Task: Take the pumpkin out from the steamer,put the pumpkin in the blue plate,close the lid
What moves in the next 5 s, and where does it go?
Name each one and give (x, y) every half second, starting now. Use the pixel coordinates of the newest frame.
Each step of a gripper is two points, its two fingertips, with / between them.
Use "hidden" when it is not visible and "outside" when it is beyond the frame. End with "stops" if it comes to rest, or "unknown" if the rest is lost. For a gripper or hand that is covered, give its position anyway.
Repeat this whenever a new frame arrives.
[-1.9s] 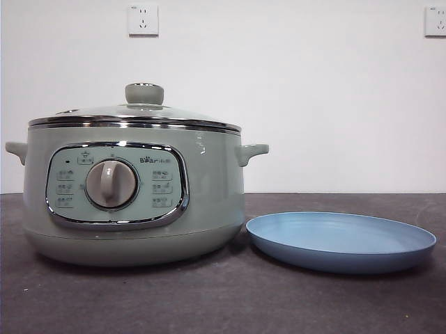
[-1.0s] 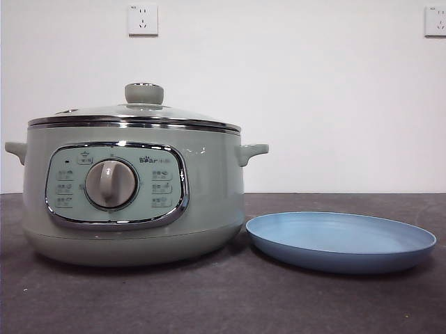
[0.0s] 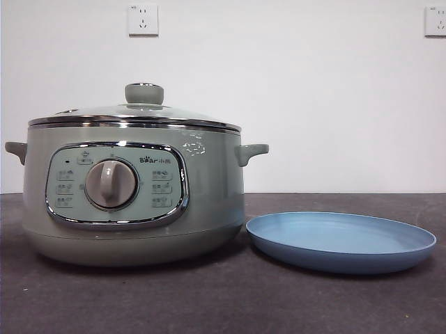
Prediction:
glass lid with knob: (135, 113) (135, 113) (135, 113) (135, 113) (135, 113) (135, 113) (135, 113) (135, 113) (126, 76) (105, 21) hidden
left gripper: outside outside outside outside (121, 72)/(162, 55) (126, 105)/(170, 94) (128, 105)/(165, 97) (129, 105)/(162, 98) (117, 60)/(150, 54) (92, 1)/(124, 0) outside
right gripper: outside outside outside outside outside outside outside outside (408, 0)/(429, 24) (325, 3)/(363, 50) (188, 28)/(246, 74)

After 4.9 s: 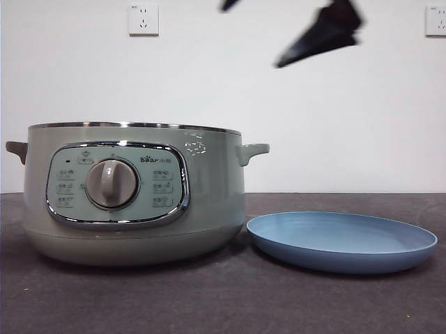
glass lid with knob: hidden hidden hidden hidden hidden (99, 1) (97, 1) (90, 3) (111, 55) (131, 99) (138, 114)
orange pumpkin: hidden hidden hidden (171, 103) (342, 46) (371, 142) (347, 214) (346, 223) stops
left gripper: outside outside outside outside outside outside outside outside (121, 56)/(155, 58) (127, 82)/(160, 81) (111, 87)/(146, 79)
right gripper: (223, 10)/(277, 66) (103, 72)/(172, 95) (114, 88)/(180, 99) (138, 96)/(200, 95) (306, 45)/(373, 27) (335, 149)/(395, 127) (312, 215)/(373, 203) (303, 207)/(370, 202) (313, 92)/(384, 105) (331, 35)/(403, 54) (352, 40)/(424, 56)

